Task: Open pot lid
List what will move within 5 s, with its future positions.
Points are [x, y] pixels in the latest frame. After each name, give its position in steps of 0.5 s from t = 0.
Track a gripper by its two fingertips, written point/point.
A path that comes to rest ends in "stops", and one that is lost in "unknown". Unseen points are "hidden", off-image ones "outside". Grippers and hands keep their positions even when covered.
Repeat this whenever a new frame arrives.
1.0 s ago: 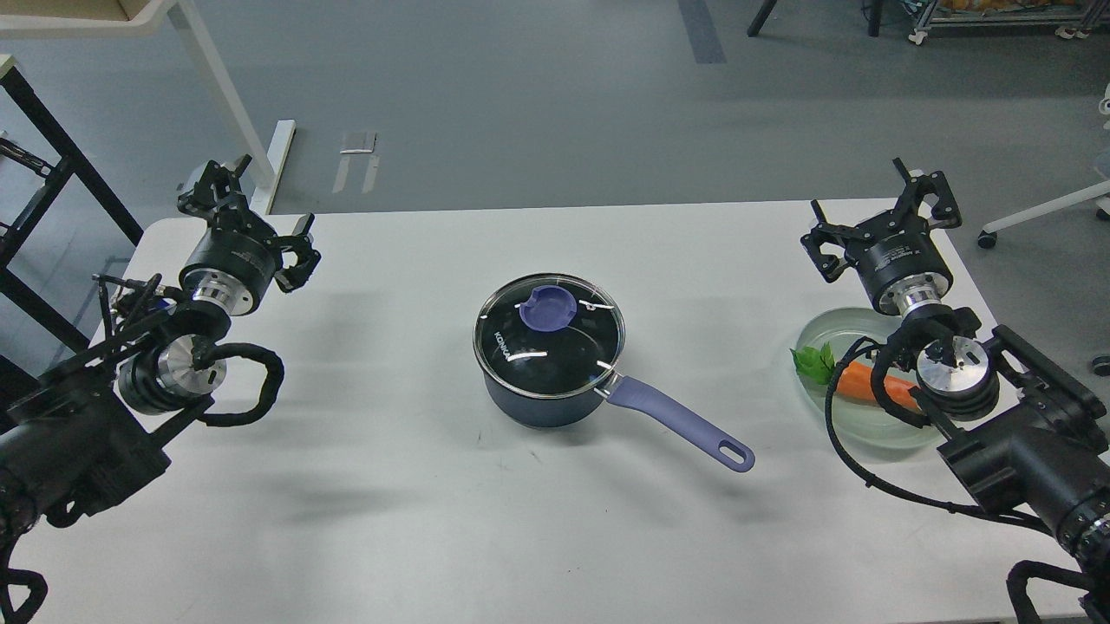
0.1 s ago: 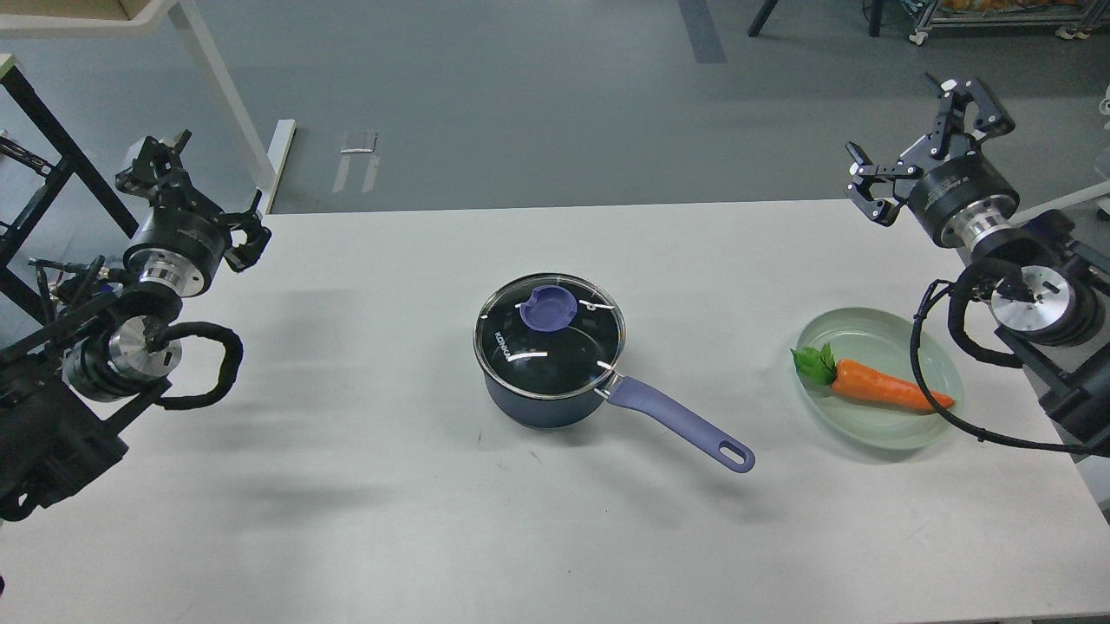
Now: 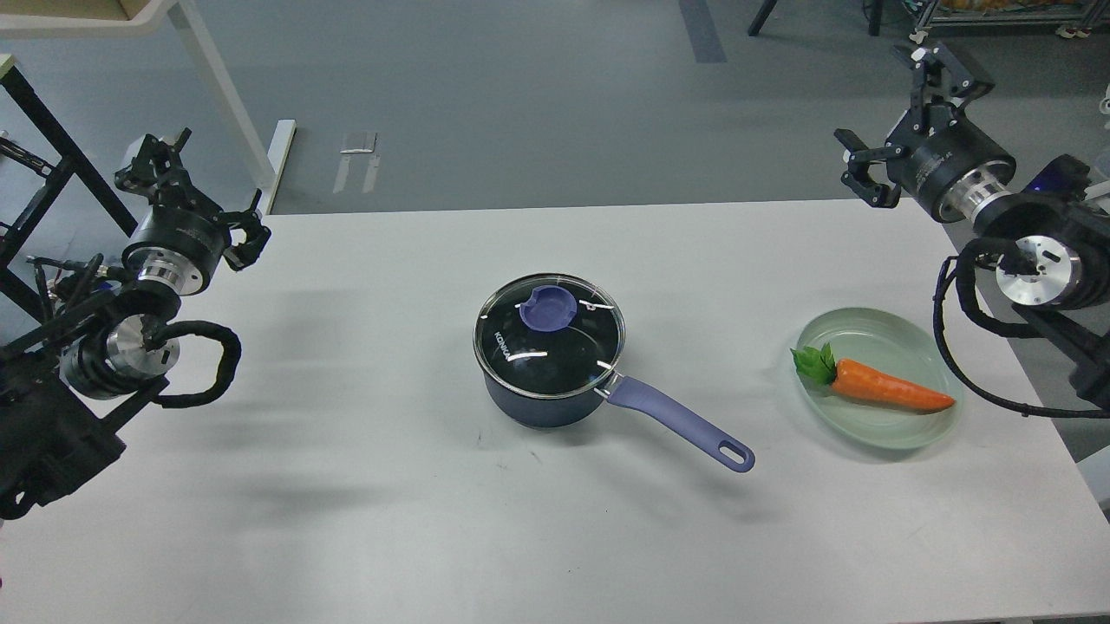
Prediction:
glass lid with purple knob: [550, 333] [550, 333] [550, 333] [550, 333] [550, 333] [555, 329] [555, 329] [557, 329] [558, 329] [506, 280] [342, 272]
robot's left gripper: [182, 132]/[249, 186] [148, 119]/[219, 175] [139, 113]/[211, 170] [135, 106]/[208, 163] [185, 58]/[243, 127] [473, 31]/[452, 83] [586, 250]/[540, 204] [582, 316]/[544, 260] [579, 314]/[557, 282] [571, 304]/[554, 279] [354, 240]/[331, 223]
robot's right gripper: [903, 49]/[848, 125] [728, 116]/[762, 168] [648, 367]/[699, 337] [675, 442]/[704, 411] [685, 442]/[697, 430] [686, 437]/[698, 426] [686, 438]/[697, 426] [688, 441]/[700, 430] [688, 442]/[700, 431] [688, 440]/[699, 428] [677, 441]/[689, 429]

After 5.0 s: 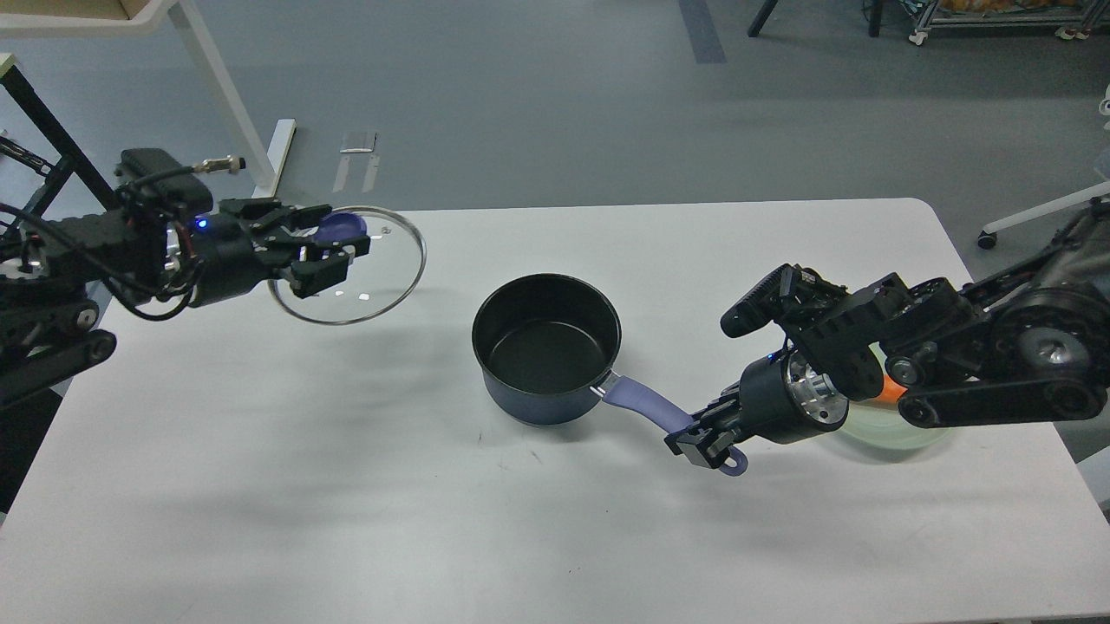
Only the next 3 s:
glass lid with purple knob: [347, 265] [272, 364] [283, 373] stops
blue saucepan with purple handle: [571, 362] [583, 352] [595, 348] stops
robot's left gripper: [369, 230]/[346, 213] [285, 334]/[260, 319] [300, 355]/[251, 326] [205, 189]/[158, 214] [175, 80]/[188, 147] [225, 66]/[269, 132] [239, 73]/[298, 133]
robot's right gripper: [678, 442]/[690, 430] [687, 430]/[699, 419] [689, 436]/[721, 410] [658, 379]/[710, 347] [721, 114]/[747, 171] outside/[810, 71] [858, 60]/[783, 114]

